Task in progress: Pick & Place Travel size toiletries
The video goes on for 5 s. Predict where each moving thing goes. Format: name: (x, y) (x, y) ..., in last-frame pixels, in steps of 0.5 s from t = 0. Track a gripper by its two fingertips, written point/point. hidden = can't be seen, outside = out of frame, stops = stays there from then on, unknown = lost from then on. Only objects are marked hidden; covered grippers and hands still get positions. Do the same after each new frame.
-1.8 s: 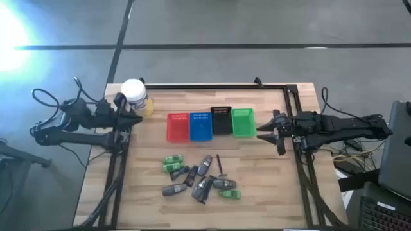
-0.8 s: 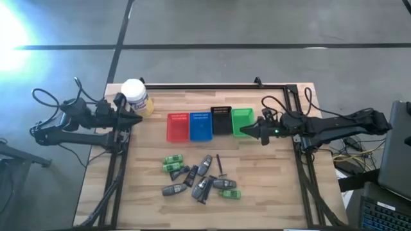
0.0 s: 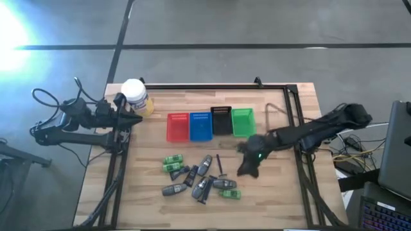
small green bottle: (230, 194) (230, 194) hidden hidden hidden (223, 128) (222, 127) (220, 123) stops
robot's left gripper: (151, 120)/(151, 122) (151, 120)/(151, 122) (151, 120)/(151, 122) (151, 120)/(151, 122) (151, 120)/(151, 122) (151, 120)/(151, 122) (151, 120)/(151, 122) (151, 118)/(151, 120) (149, 105)/(149, 107) (164, 118)/(164, 120) (164, 149)/(165, 159)
robot's right gripper: (238, 178)/(238, 174) (239, 201)/(239, 191) (230, 204)/(231, 191) (231, 200)/(232, 193) (228, 180)/(230, 177) (221, 119)/(226, 119) (215, 120)/(224, 119) (215, 135)/(224, 130) (216, 143)/(224, 137) (232, 161)/(239, 154) (242, 152)/(250, 141)

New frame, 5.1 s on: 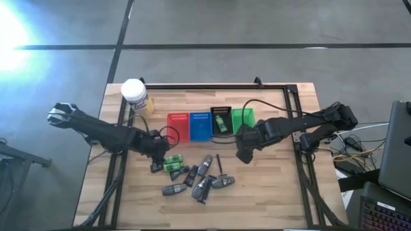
small green bottle: (173, 159) (173, 159) (174, 161) (185, 146) (191, 137) (200, 134) (201, 134) (212, 129) (220, 126) hidden hidden
robot's left gripper: (164, 151)/(166, 160) (171, 155)/(172, 164) (171, 156)/(172, 163) (184, 146)/(186, 151) (193, 134)/(194, 139) (200, 132)/(201, 138) (202, 131)/(202, 138) (201, 130)/(202, 139) (174, 136)/(178, 145) (164, 157)/(166, 167) (168, 164)/(170, 174)
robot's right gripper: (242, 149)/(250, 137) (242, 145)/(250, 133) (241, 145)/(247, 135) (237, 137)/(245, 131) (210, 134)/(215, 131) (200, 135)/(208, 134) (202, 136)/(208, 135) (205, 133)/(207, 132) (223, 120)/(227, 118) (219, 120)/(228, 115) (223, 120)/(235, 112)

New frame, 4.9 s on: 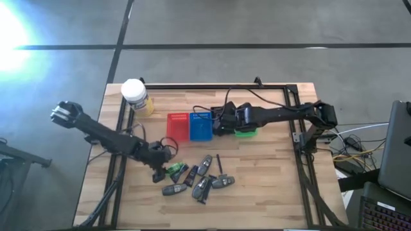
small green bottle: (173, 169) (175, 169) (172, 163) (184, 142) (193, 137) (200, 133) (206, 129) hidden hidden hidden hidden
robot's left gripper: (168, 162)/(170, 173) (168, 166)/(171, 176) (168, 162)/(169, 167) (181, 140)/(183, 146) (193, 132)/(195, 138) (196, 130)/(197, 136) (194, 130)/(196, 138) (176, 138)/(180, 149) (168, 159)/(169, 169) (177, 160)/(178, 171) (181, 168)/(183, 178)
robot's right gripper: (222, 120)/(234, 112) (223, 122)/(235, 113) (209, 139)/(218, 133) (196, 132)/(204, 130) (195, 132)/(204, 130) (198, 133)/(203, 132) (204, 132)/(206, 131) (223, 118)/(227, 115) (221, 120)/(229, 114) (221, 127)/(231, 118) (225, 127)/(234, 118)

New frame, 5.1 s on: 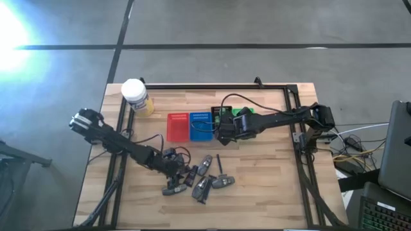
small dark tube: (181, 171) (187, 147) (194, 121) (203, 125) (206, 127) stops
small dark tube: (191, 176) (191, 176) (191, 176) (191, 176) (191, 176) (191, 176) (191, 176) hidden hidden (203, 121) (203, 121)
robot's left gripper: (182, 168)/(183, 177) (187, 157)/(187, 158) (196, 120)/(198, 120) (195, 122)/(202, 124) (180, 147)/(181, 154) (184, 157)/(190, 166) (188, 166)/(197, 174) (191, 168)/(197, 174) (195, 145)/(197, 148) (197, 113)/(203, 115) (191, 117)/(197, 121)
robot's right gripper: (225, 127)/(235, 117) (231, 118)/(239, 111) (232, 113)/(241, 108) (233, 114)/(243, 108) (231, 120)/(241, 112) (235, 129)/(246, 123) (237, 134)/(248, 125) (237, 135)/(247, 124) (240, 132)/(249, 124) (244, 124)/(255, 117) (244, 124)/(257, 117)

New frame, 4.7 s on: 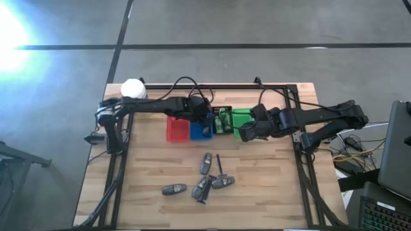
gray bottle: (174, 189) (174, 189) (174, 189) (174, 189) (174, 187) (175, 167) (176, 130) stops
robot's left gripper: (196, 115)/(203, 117) (186, 127)/(192, 133) (172, 180)/(171, 190) (171, 181)/(172, 197) (171, 184)/(173, 194) (174, 157)/(181, 161) (173, 128)/(181, 128) (171, 126)/(181, 126) (182, 144)/(187, 153) (178, 157)/(182, 167) (178, 156)/(181, 167)
robot's right gripper: (244, 124)/(257, 117) (244, 125)/(257, 117) (246, 128)/(258, 121) (244, 129)/(256, 121) (244, 129)/(256, 121) (244, 128)/(256, 121) (244, 128)/(256, 121) (242, 128)/(255, 120) (238, 152)/(245, 141) (233, 185)/(230, 171) (225, 193)/(222, 179)

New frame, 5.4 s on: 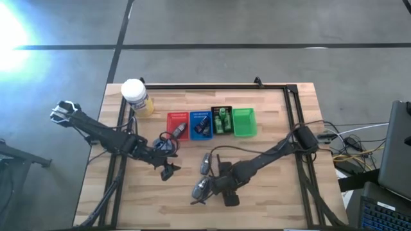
robot's left gripper: (177, 156)/(181, 168) (177, 158)/(179, 170) (177, 158)/(179, 170) (177, 160)/(179, 172) (198, 161)/(193, 174) (213, 166)/(208, 177) (214, 168)/(210, 177) stops
robot's right gripper: (224, 194)/(222, 183) (230, 193)/(227, 179) (234, 194)/(231, 181) (233, 190)/(232, 182) (222, 183)/(222, 175) (216, 183)/(215, 175) stops

